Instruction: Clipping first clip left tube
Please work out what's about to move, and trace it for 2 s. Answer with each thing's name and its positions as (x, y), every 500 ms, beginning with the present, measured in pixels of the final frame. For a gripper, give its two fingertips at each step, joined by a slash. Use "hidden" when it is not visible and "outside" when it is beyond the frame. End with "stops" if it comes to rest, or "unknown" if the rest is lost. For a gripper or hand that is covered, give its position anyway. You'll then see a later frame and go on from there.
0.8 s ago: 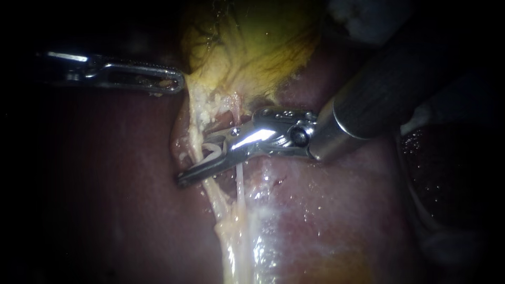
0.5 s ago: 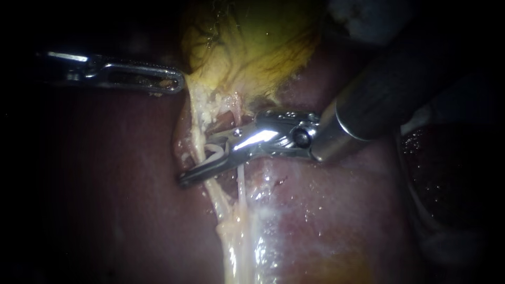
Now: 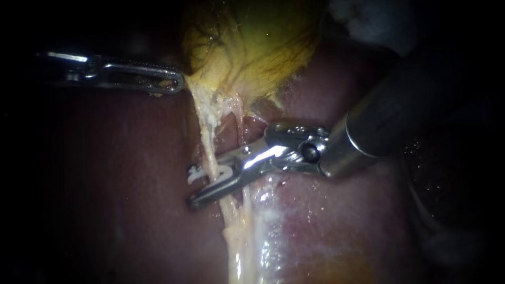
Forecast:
white surgical clip: (211, 178) (215, 204) (222, 215) (219, 220) (218, 219)
right gripper: (191, 204)/(189, 170) (200, 231)/(190, 201) (207, 243)/(195, 214) (196, 238)/(190, 224) (195, 237)/(190, 225)

